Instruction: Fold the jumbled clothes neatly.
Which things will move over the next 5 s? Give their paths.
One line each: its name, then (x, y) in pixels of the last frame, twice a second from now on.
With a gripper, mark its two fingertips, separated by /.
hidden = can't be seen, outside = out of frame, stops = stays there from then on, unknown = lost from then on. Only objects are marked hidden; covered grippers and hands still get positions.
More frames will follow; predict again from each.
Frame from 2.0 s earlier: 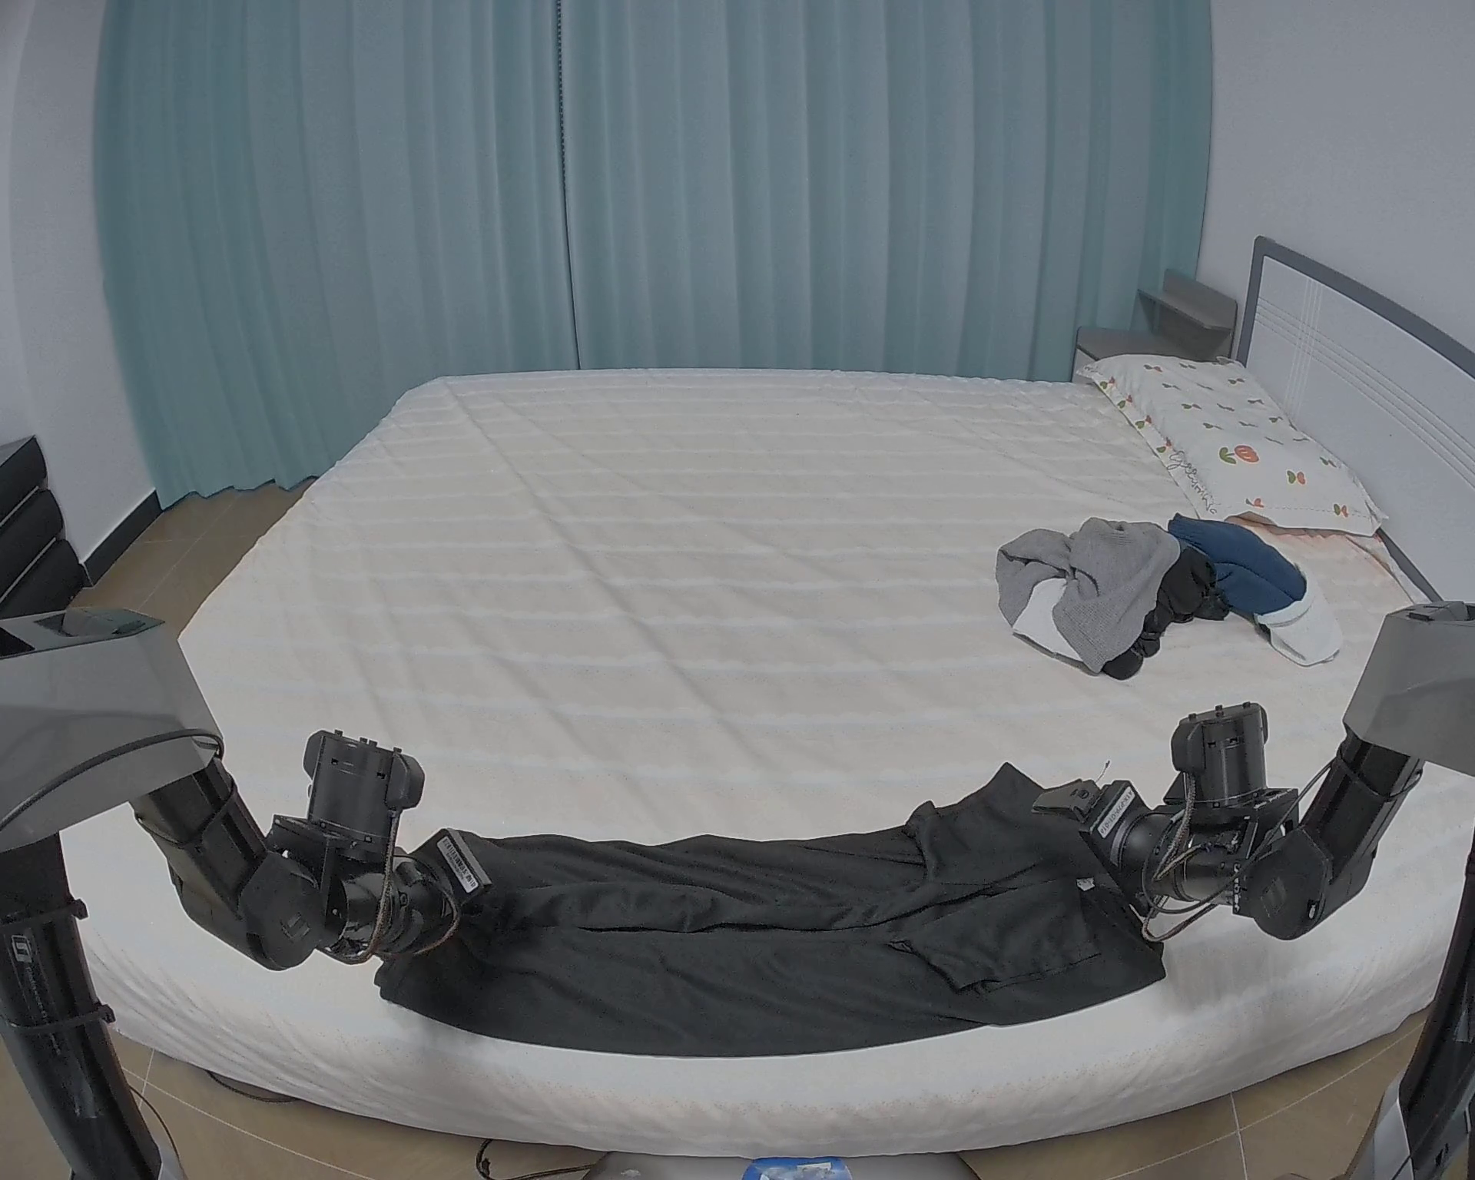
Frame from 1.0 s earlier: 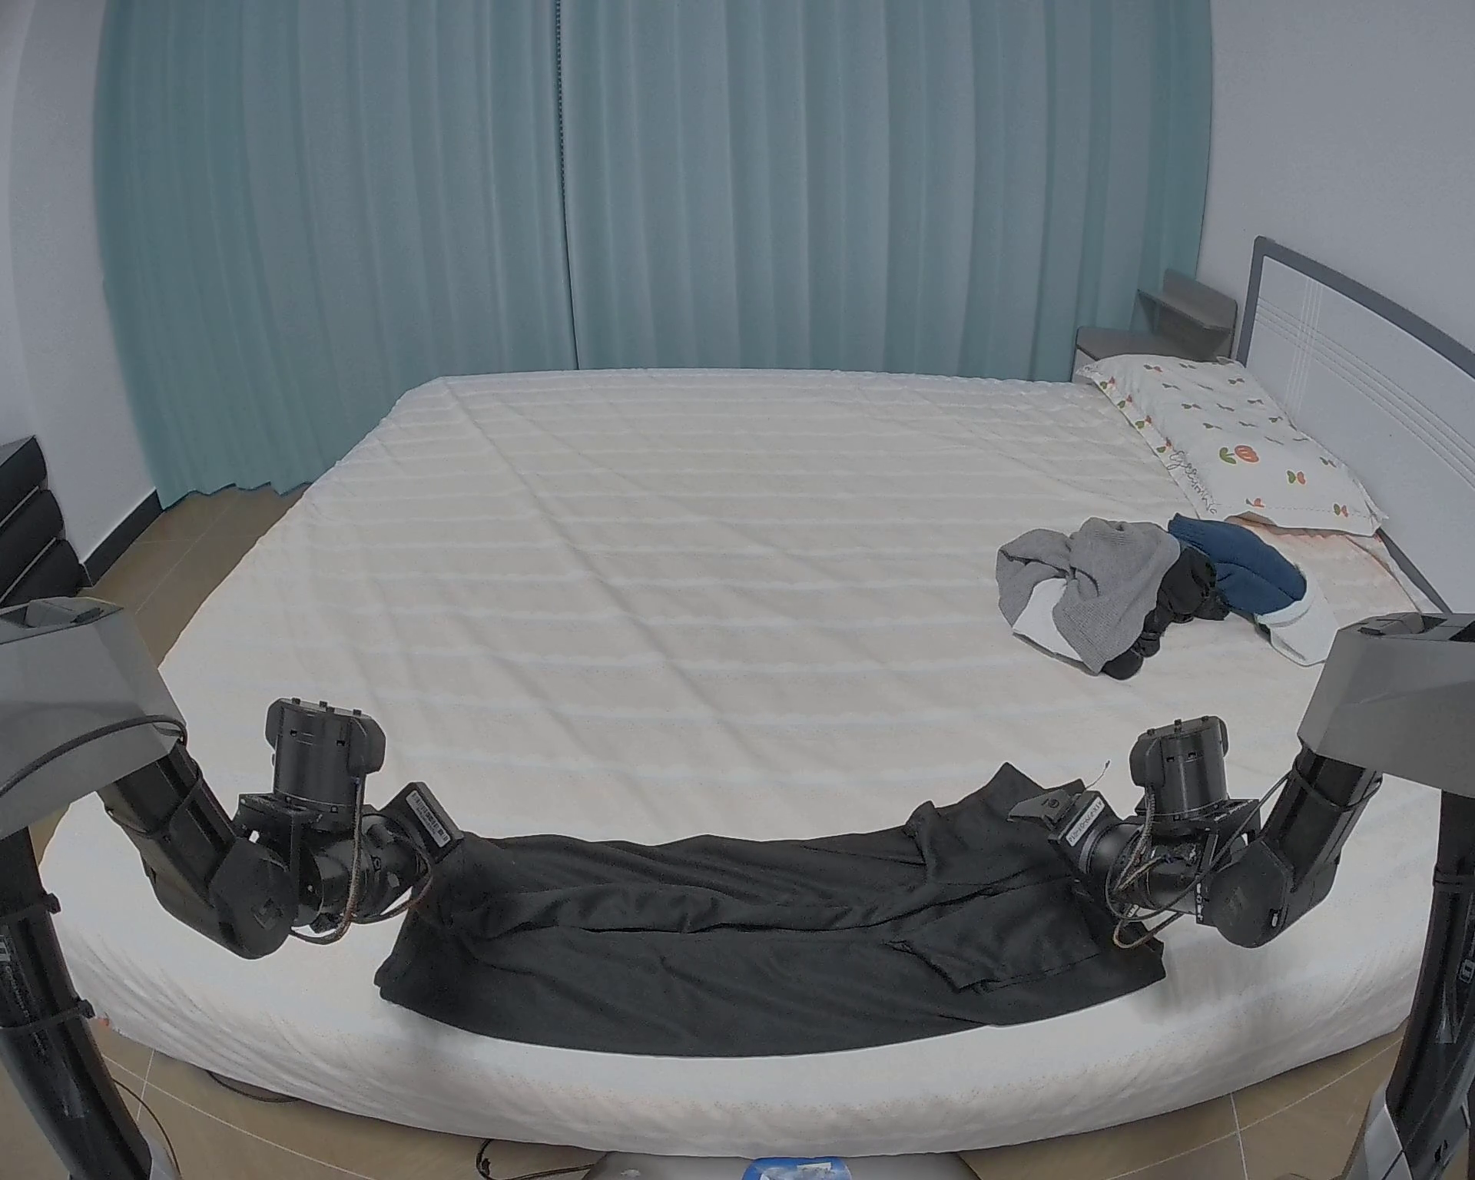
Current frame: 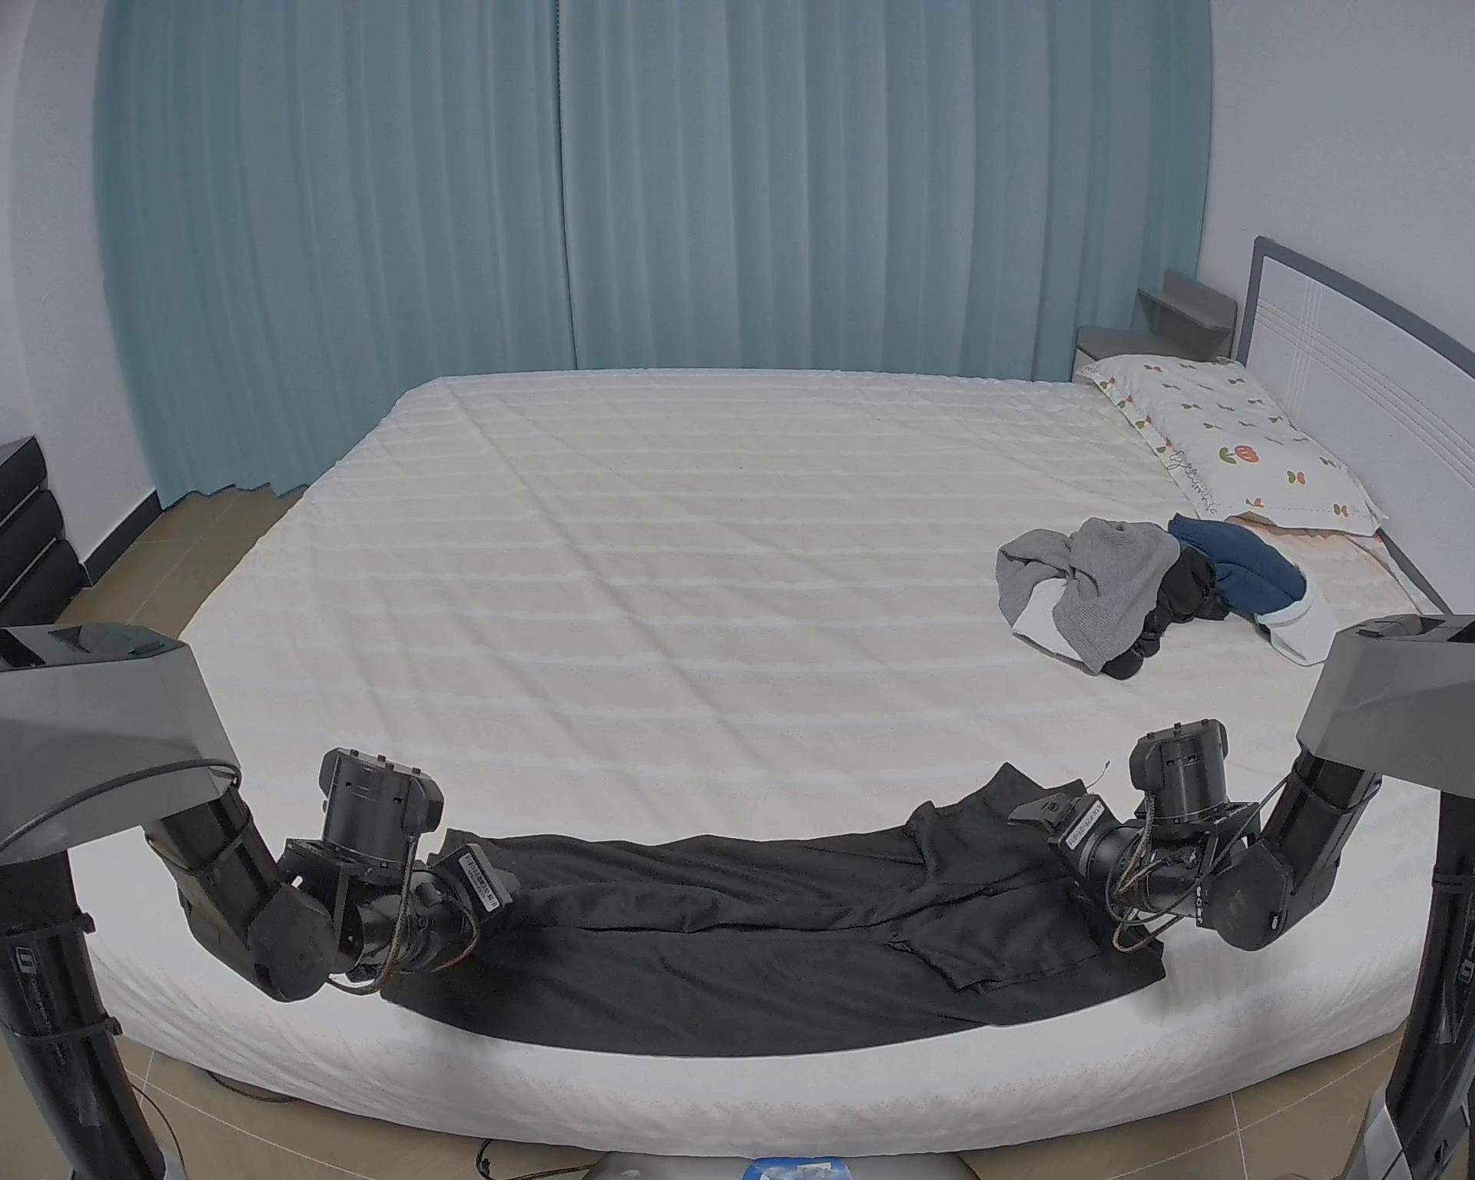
black shirt: (788, 931) (784, 931) (776, 927) (769, 923) (766, 921) (758, 916) (756, 913) (756, 913) (754, 909) (747, 888) (754, 868)
robot's left gripper: (469, 914)/(510, 888) (459, 900)/(464, 898) (423, 801)/(427, 797) (414, 773)/(418, 769) (413, 773)/(417, 769) (412, 738)/(415, 734) (413, 726)/(416, 722) (413, 727)/(416, 722) (411, 726)/(414, 722) (405, 667)/(408, 663) (386, 659)/(389, 654)
robot's right gripper: (1019, 807)/(1075, 879) (1019, 803)/(1075, 876) (1006, 788)/(1058, 866) (1004, 790)/(1054, 867) (997, 780)/(1047, 862) (968, 779)/(1019, 860) (970, 809)/(1024, 887) (987, 819)/(1024, 874) (1015, 842)/(1018, 847) (1017, 751)/(1019, 756) (1012, 667)/(1015, 671)

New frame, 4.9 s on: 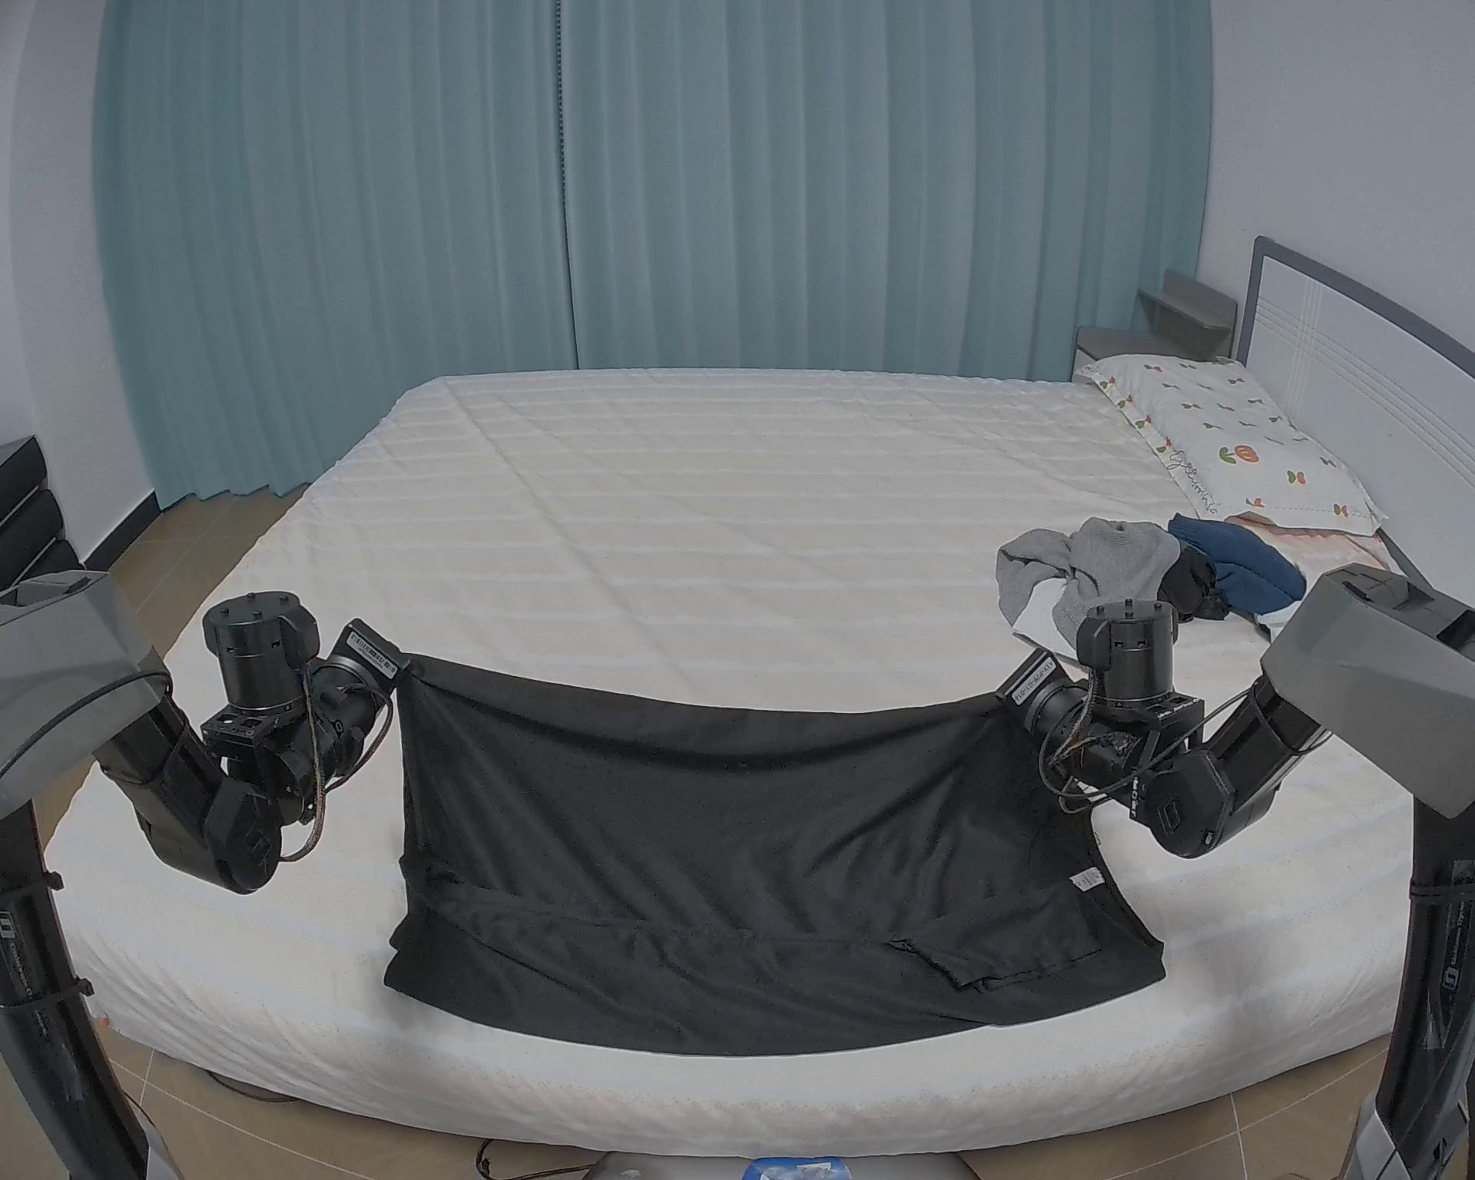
black shirt: (747, 862) (786, 894) (786, 897) (786, 899) (786, 899) (783, 897) (766, 880) (757, 855) (763, 873) (774, 894) (786, 913)
robot's left gripper: (388, 657)/(391, 652) (382, 678)/(385, 674) (422, 730)/(451, 691) (459, 756)/(524, 703) (474, 766)/(531, 725) (490, 750)/(494, 747) (444, 700)/(447, 697) (428, 661)/(431, 657) (418, 688)/(421, 685) (400, 813)/(404, 812) (399, 886)/(415, 888)
robot's right gripper: (1011, 682)/(1014, 685) (1002, 669)/(1006, 673) (995, 704)/(998, 707) (991, 719)/(994, 723) (990, 721)/(994, 725) (993, 720)/(996, 724) (992, 692)/(995, 695) (1003, 637)/(1006, 641) (1005, 695)/(1008, 698) (1022, 819)/(1026, 821) (1014, 865)/(1039, 873)

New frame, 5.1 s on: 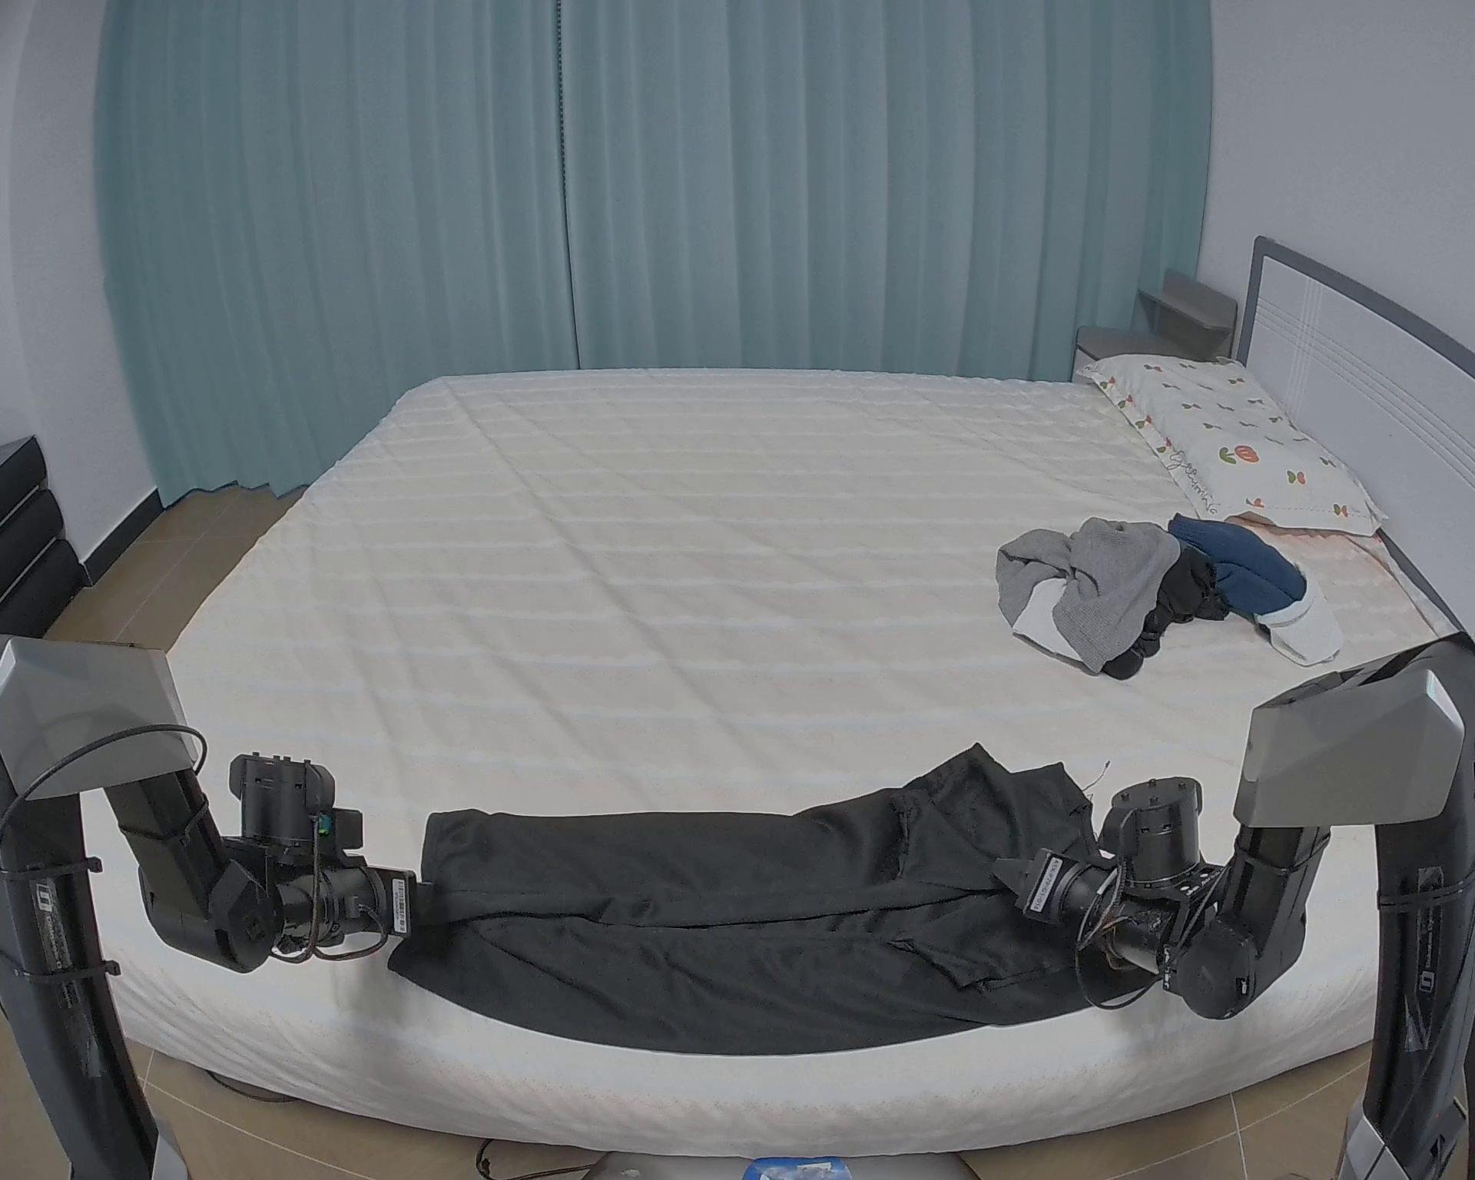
robot's left gripper: (385, 884)/(432, 890) (350, 832)/(435, 818) (383, 828)/(456, 791) (429, 822)/(444, 812) (429, 761)/(432, 758) (422, 777)/(431, 769) (399, 810)/(460, 756) stops
robot's right gripper: (1001, 852)/(1058, 872) (1039, 776)/(1102, 826) (1040, 765)/(1096, 818) (1063, 764)/(1113, 820) (1064, 768)/(1112, 827) (1052, 728)/(1105, 785) (984, 762)/(1056, 783) (1035, 786)/(1039, 787) (1031, 780)/(1074, 799) (999, 726)/(1071, 750) (1009, 742)/(1017, 744)

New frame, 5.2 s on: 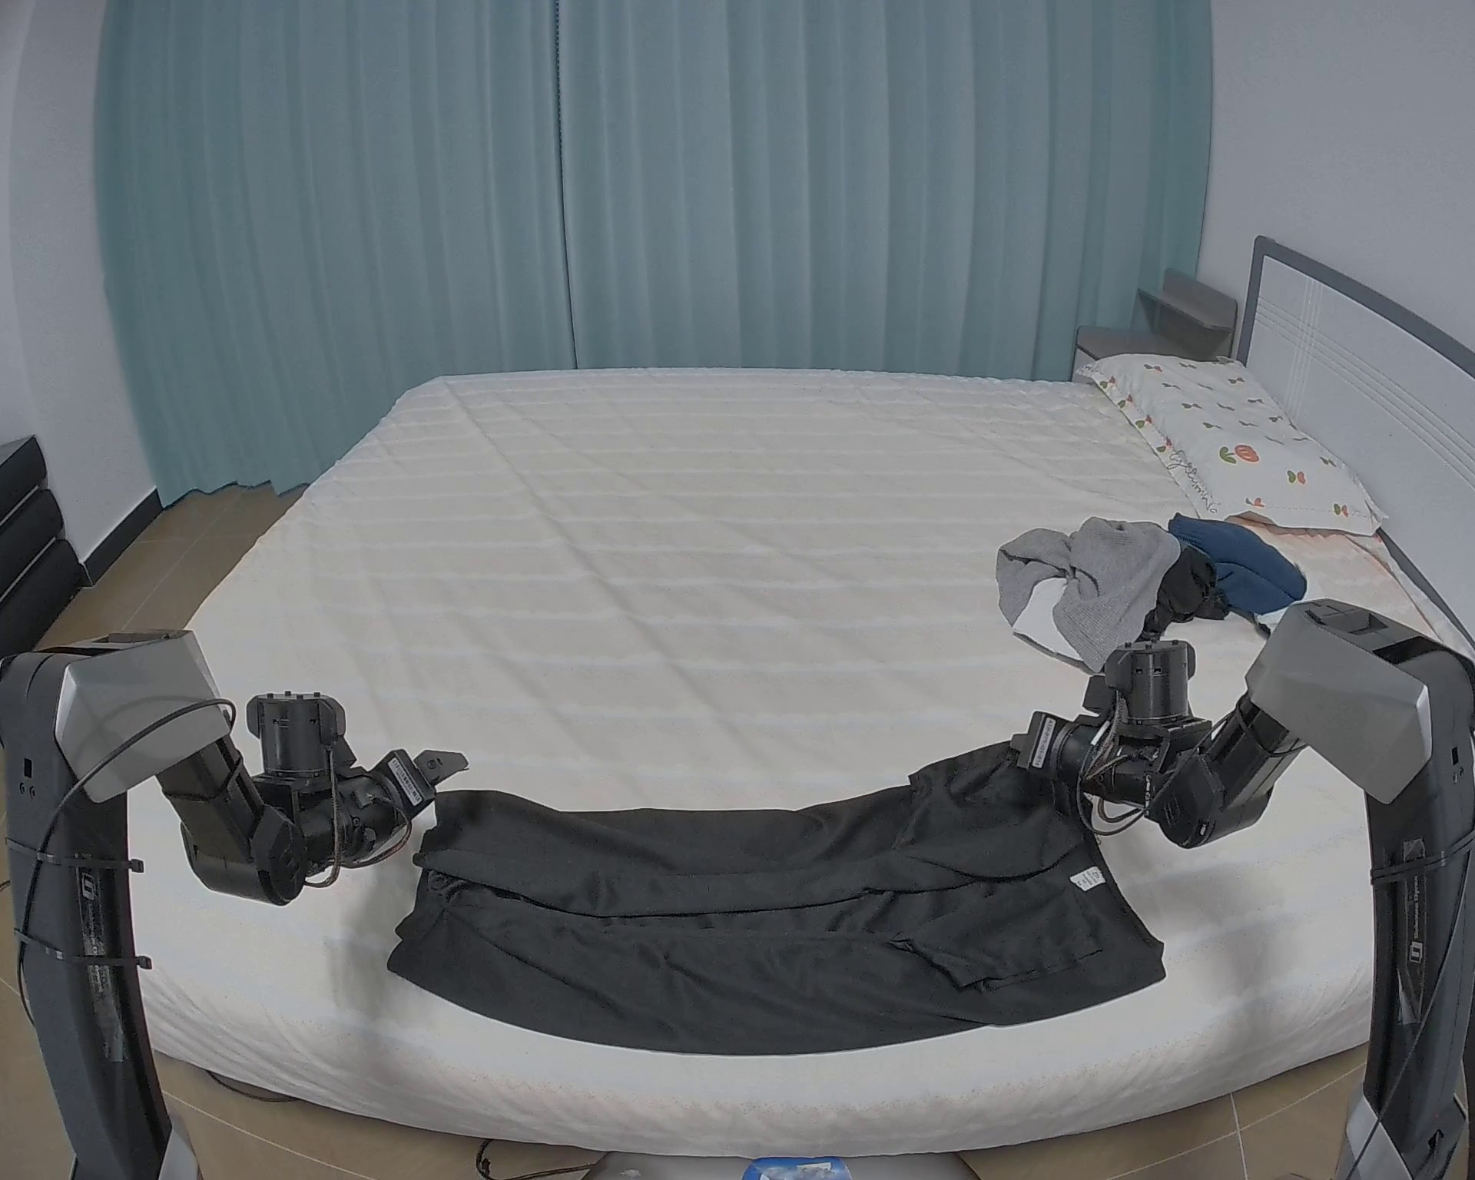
black shirt: (786, 913) (786, 913) (786, 904) (786, 896) (786, 887) stops
robot's left gripper: (401, 815)/(461, 763) (397, 813)/(457, 760) (390, 849)/(446, 786) (393, 889)/(452, 830) (390, 897)/(450, 835) (397, 917)/(456, 860) (403, 928)/(407, 925) (377, 947)/(381, 945) (354, 965)/(399, 941) (358, 908)/(429, 855) (377, 824)/(452, 780)
robot's right gripper: (1019, 730)/(1023, 732) (1005, 727)/(1050, 758) (1037, 723)/(1083, 792) (1061, 744)/(1087, 828) (1059, 751)/(1087, 832) (1056, 757)/(1086, 836) stops

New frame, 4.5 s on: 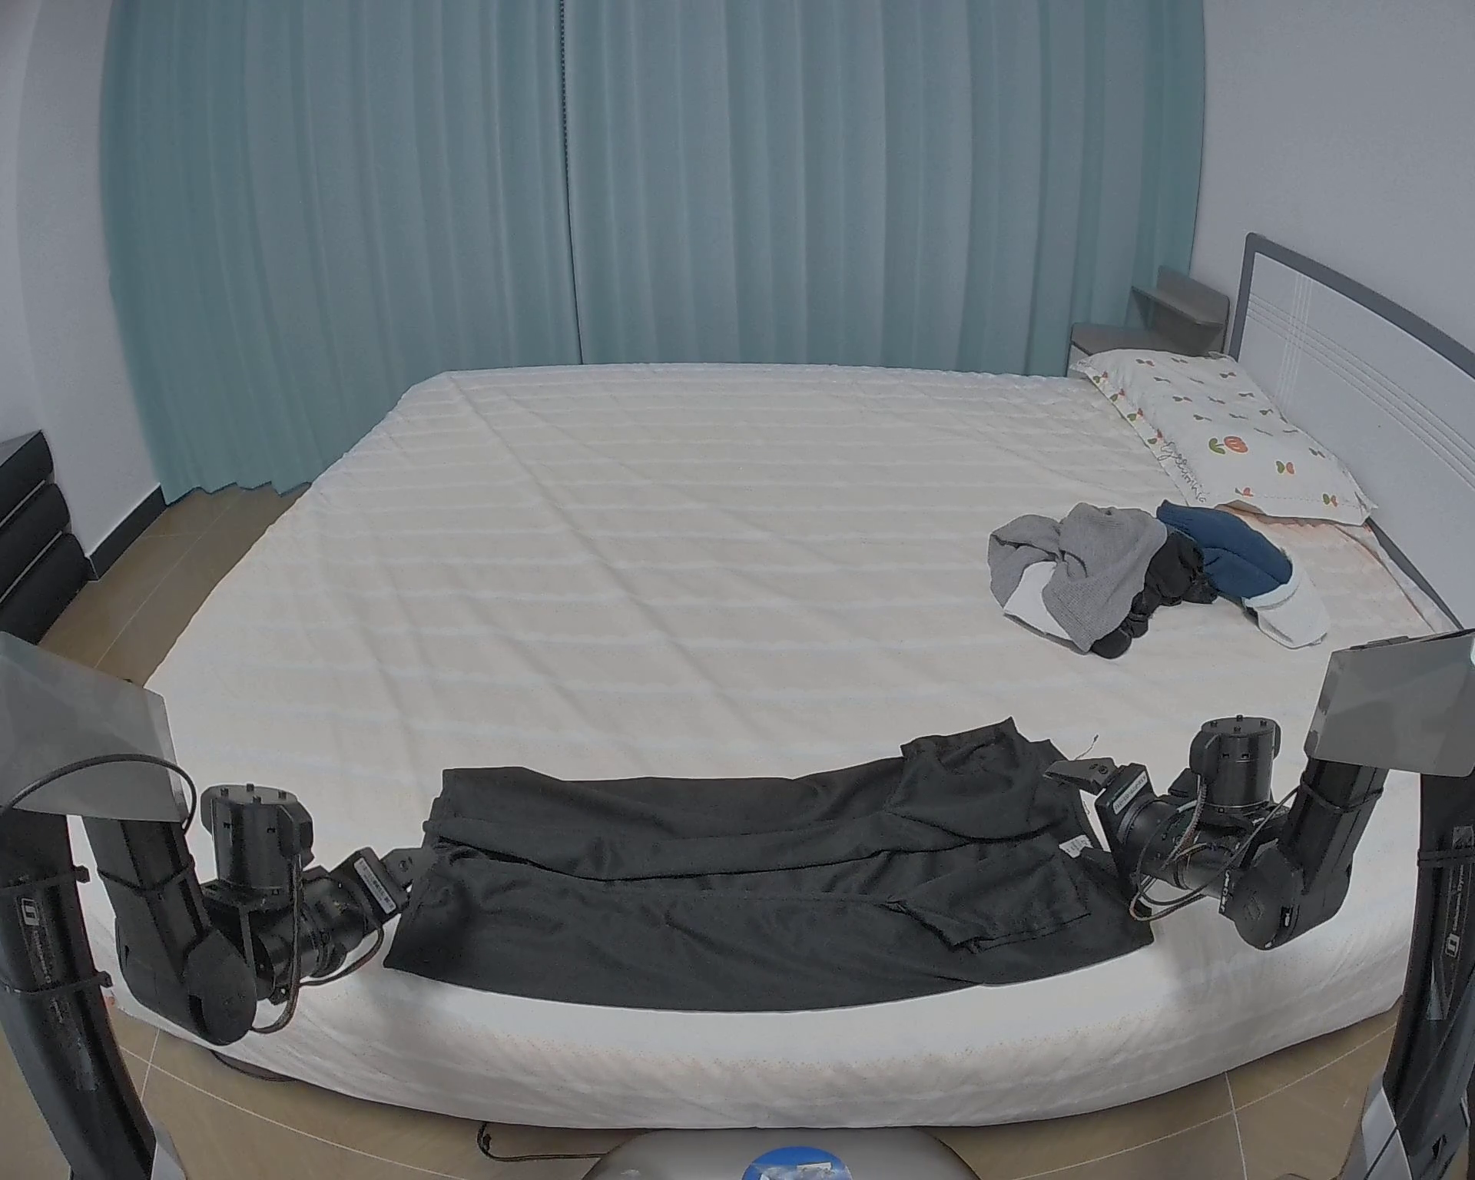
black shirt: (781, 878) (781, 878) (781, 878) (781, 878) (780, 878) (778, 866) (775, 847) (752, 840) (710, 843) (660, 839) (627, 841)
robot's left gripper: (358, 908)/(429, 855) (377, 824)/(452, 780) (408, 834)/(490, 820) (428, 840)/(511, 827) (463, 837)/(469, 836) (453, 826)/(459, 825) (457, 801)/(463, 798) (476, 783)/(482, 781) (507, 775)/(514, 772) (545, 739)/(552, 734) (646, 716)/(654, 712)
robot's right gripper: (1055, 762)/(1086, 841) (1054, 764)/(1085, 842) (1052, 767)/(1084, 844) (1049, 769)/(1082, 846) (1049, 770)/(1082, 847) (1052, 765)/(1084, 842) (1069, 736)/(1093, 818) (1100, 714)/(1117, 798) (1093, 725)/(1112, 807) stops

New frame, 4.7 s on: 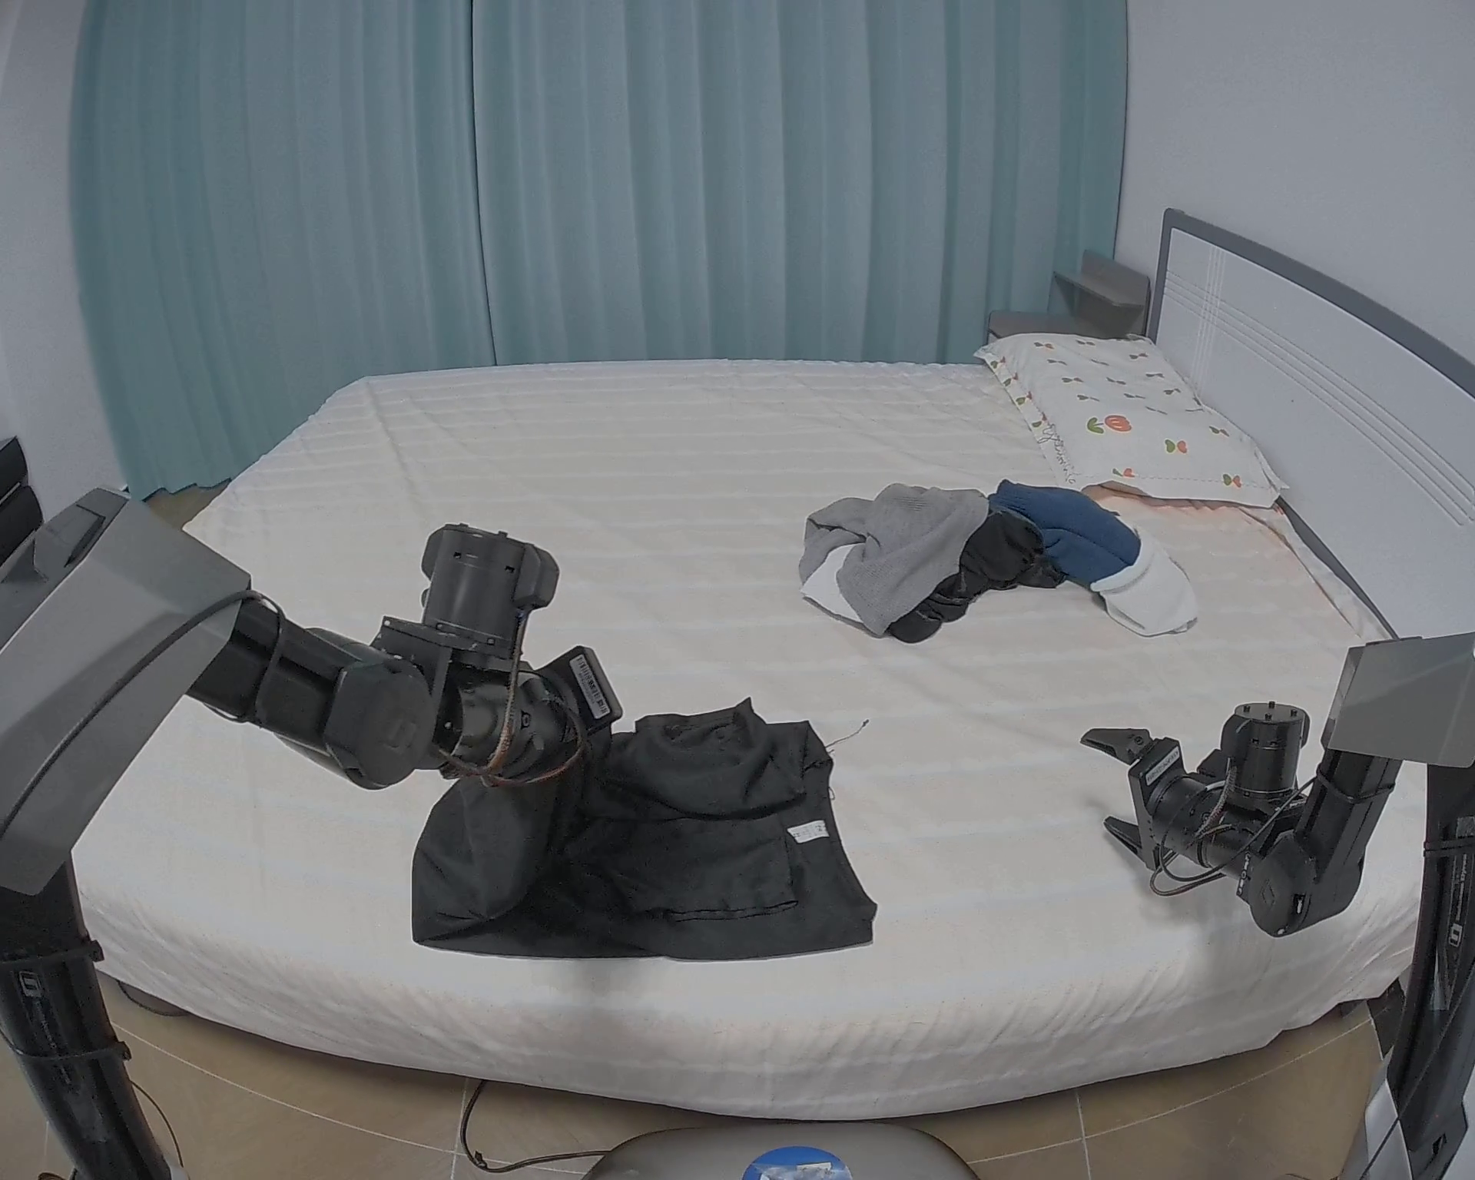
black shirt: (638, 837) (619, 844) (601, 851) (598, 857) (660, 856) (732, 856) (811, 863) (836, 869) stops
robot's left gripper: (587, 721)/(594, 717) (676, 736)/(684, 732) (632, 789)/(728, 729) (541, 812)/(627, 736) (480, 815)/(533, 722) (476, 849)/(527, 760) stops
robot's right gripper: (1091, 729)/(1111, 811) (1088, 731)/(1108, 813) (1087, 733)/(1107, 814) (1084, 738)/(1107, 817) (1068, 737)/(1098, 813) (990, 761)/(1058, 810) (936, 774)/(1029, 799) (914, 824)/(1015, 832) (873, 855)/(980, 850) (905, 872)/(1010, 864) (993, 892)/(1095, 876)

